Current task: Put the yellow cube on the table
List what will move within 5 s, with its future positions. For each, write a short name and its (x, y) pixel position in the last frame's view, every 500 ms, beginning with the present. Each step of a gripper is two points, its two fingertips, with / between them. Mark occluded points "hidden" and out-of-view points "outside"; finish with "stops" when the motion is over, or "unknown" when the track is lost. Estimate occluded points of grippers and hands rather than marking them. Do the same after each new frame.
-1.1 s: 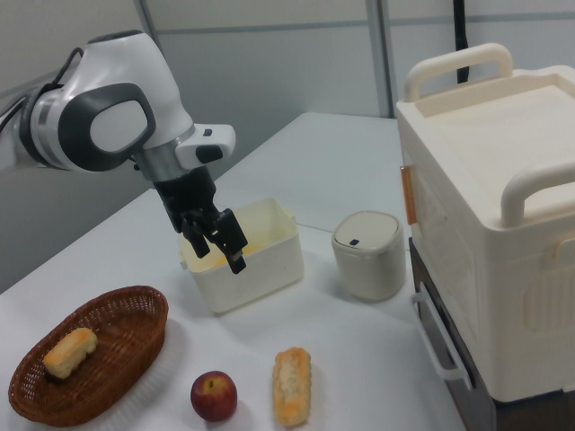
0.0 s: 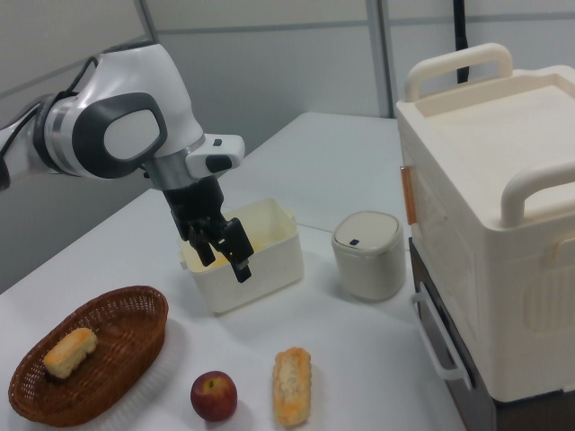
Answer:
gripper: (245, 279)/(213, 264) (246, 284)/(213, 270) (246, 289)/(214, 275) (247, 288)/(212, 276) (250, 289)/(214, 277) (311, 332)/(269, 312) outside/(321, 409) outside outside outside outside

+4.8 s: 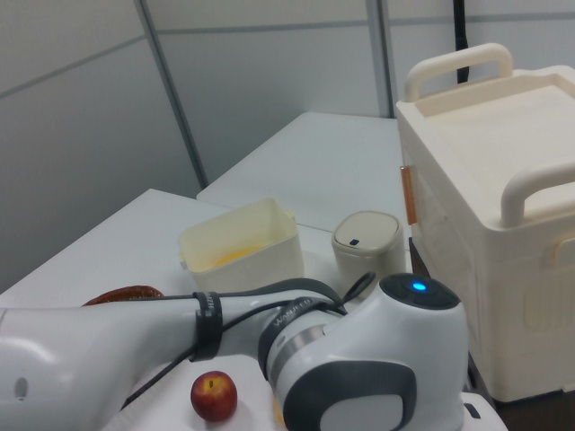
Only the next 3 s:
gripper: outside outside outside outside/(310, 412) (291, 350)/(252, 335) (256, 299)/(222, 286) unknown

